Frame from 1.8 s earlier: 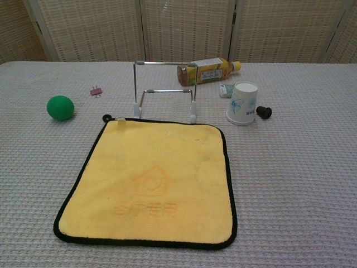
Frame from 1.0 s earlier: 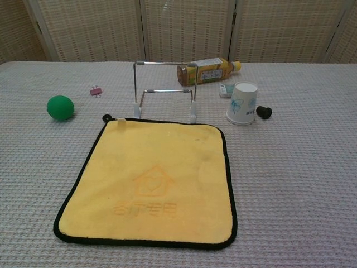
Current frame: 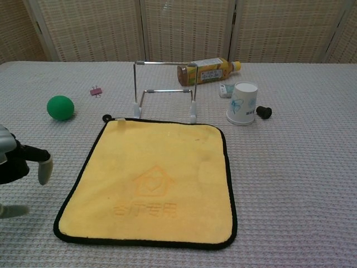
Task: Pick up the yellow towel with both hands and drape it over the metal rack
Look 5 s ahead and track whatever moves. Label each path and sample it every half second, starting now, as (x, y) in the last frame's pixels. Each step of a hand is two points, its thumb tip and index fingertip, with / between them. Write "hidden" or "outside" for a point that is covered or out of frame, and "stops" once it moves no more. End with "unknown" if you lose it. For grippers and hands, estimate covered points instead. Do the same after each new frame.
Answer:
left robot hand: (28, 210)/(43, 183) (43, 228)/(58, 202) (54, 240)/(69, 214) (67, 236)/(80, 213) (77, 226)/(87, 209) (83, 215)/(87, 207) (80, 213)/(84, 206) stops
right robot hand: outside outside outside outside outside outside (334, 162)/(295, 114) (261, 228)/(236, 202) (234, 248)/(214, 227) (224, 246)/(207, 228) (215, 236)/(202, 224)

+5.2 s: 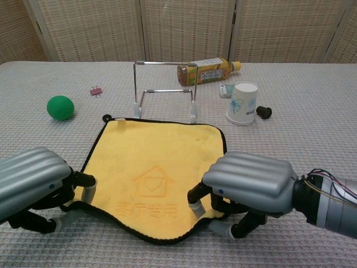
yellow towel with dark grey back: (152, 177) (153, 153) (154, 101) (164, 72) (165, 64) (165, 61) (164, 61) (163, 63) (168, 83) (167, 91) (167, 91)
left robot hand: (81, 212)/(85, 205) (93, 162)/(95, 155) (88, 52)/(89, 42) (103, 13)/(102, 7) (107, 2)/(105, 0) (107, 0)/(107, 0) (110, 2)/(109, 0) (112, 6)/(112, 0) (118, 26)/(119, 4) (112, 34)/(110, 0) (79, 42)/(78, 1)
right robot hand: (209, 224)/(202, 217) (201, 159)/(196, 152) (214, 58)/(209, 45) (222, 11)/(218, 8) (217, 1)/(214, 0) (213, 1)/(211, 0) (207, 5)/(206, 0) (200, 7)/(200, 0) (206, 28)/(210, 0) (221, 36)/(218, 0) (262, 43)/(246, 7)

